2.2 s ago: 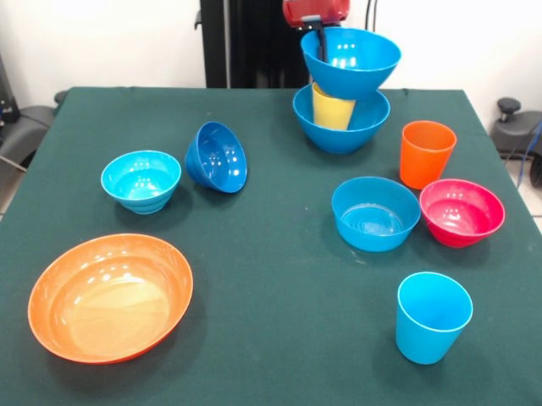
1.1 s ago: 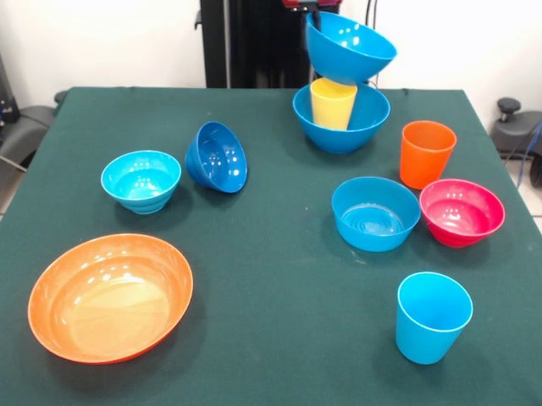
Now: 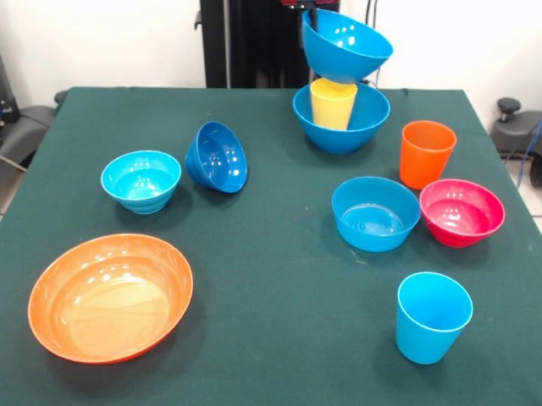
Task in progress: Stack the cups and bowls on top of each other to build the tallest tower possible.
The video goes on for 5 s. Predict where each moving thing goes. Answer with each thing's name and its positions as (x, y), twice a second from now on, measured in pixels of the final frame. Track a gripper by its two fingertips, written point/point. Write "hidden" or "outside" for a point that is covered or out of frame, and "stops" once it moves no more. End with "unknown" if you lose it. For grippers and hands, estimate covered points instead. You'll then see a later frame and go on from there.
large blue bowl: (345, 47) (345, 47) (345, 47) (346, 47) (345, 49) (340, 52) (340, 52) (339, 51) (335, 47) (346, 46) (355, 52)
gripper: (311, 46)/(311, 46) (312, 46)/(312, 46) (312, 46)/(312, 46) (312, 46)/(312, 46) (323, 45)/(302, 45) (323, 44)/(301, 45) (323, 44)/(301, 45) (322, 42)/(300, 42) (320, 36)/(298, 34) (339, 29)/(315, 25) (346, 26)/(323, 23)

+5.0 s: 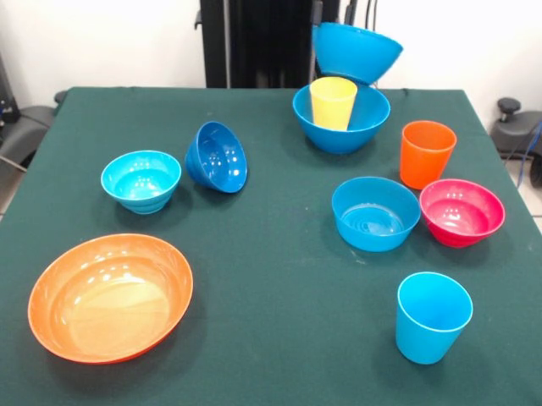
large blue bowl: (355, 52) (355, 62) stops
gripper: (346, 26)/(323, 23) (346, 26)/(323, 23) (345, 26)/(322, 23) (344, 26)/(321, 23) (343, 27)/(320, 24) (336, 36)/(312, 31) (330, 49)/(307, 43) (323, 54)/(300, 48) (292, 46)/(271, 39) (264, 44)/(243, 36) (257, 62)/(233, 54)

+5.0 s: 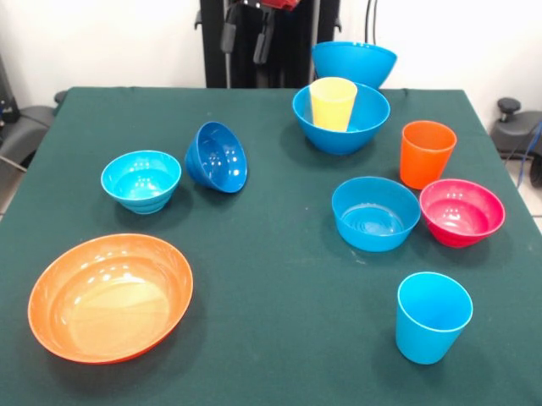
gripper: (257, 62)/(233, 54) (267, 88)/(241, 79) (261, 104)/(235, 94) (247, 121)/(220, 112) (241, 134)/(215, 124) (233, 136)/(206, 125) (229, 138)/(201, 127) (216, 139)/(187, 128) (210, 141)/(179, 130) (215, 148)/(183, 136) (217, 150)/(185, 139)

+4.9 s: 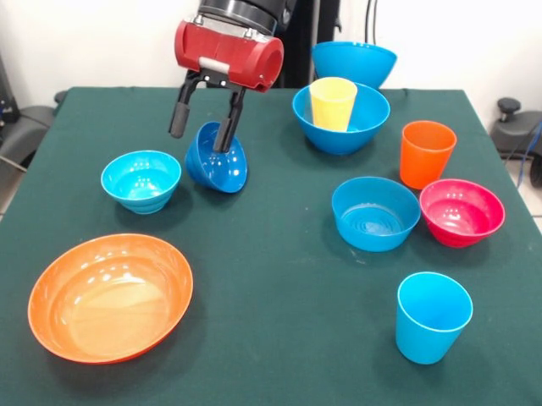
gripper: (217, 149)/(184, 138) (221, 161)/(189, 149) (215, 183)/(184, 171) (223, 210)/(193, 199) (224, 213)/(194, 202) (217, 210)/(188, 200) (190, 207)/(161, 196) (154, 194)/(124, 183) (157, 193)/(127, 183) (162, 189)/(132, 179) (176, 138)/(146, 129)

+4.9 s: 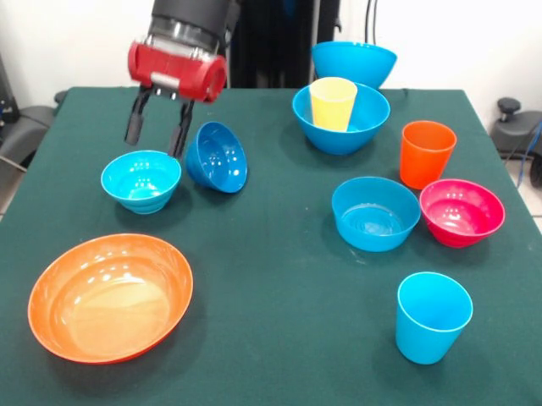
gripper: (171, 154)/(140, 144) (208, 108)/(176, 99) (216, 109)/(185, 100) (188, 112)/(160, 102) (183, 132)/(154, 122) (167, 182)/(138, 172) (168, 216)/(140, 206) (166, 226)/(138, 215) (161, 247)/(132, 236) (171, 278)/(142, 267) (169, 290)/(140, 279)

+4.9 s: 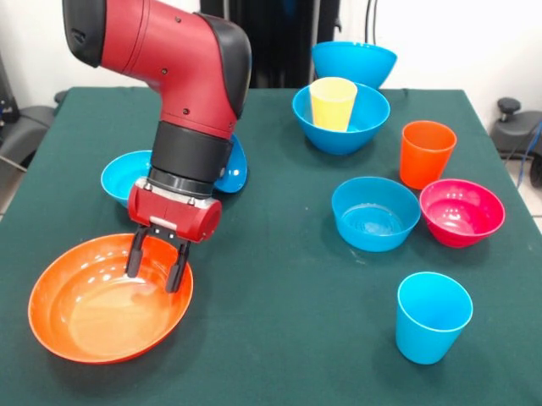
gripper: (170, 288)/(141, 277) (170, 291)/(140, 280) (157, 288)/(127, 277) (139, 276)/(108, 264) (143, 271)/(110, 259) (171, 273)/(137, 262) (188, 275)/(154, 264) (197, 276)/(163, 264) (203, 272)/(169, 260) (209, 277)/(177, 264) (202, 289)/(173, 276)

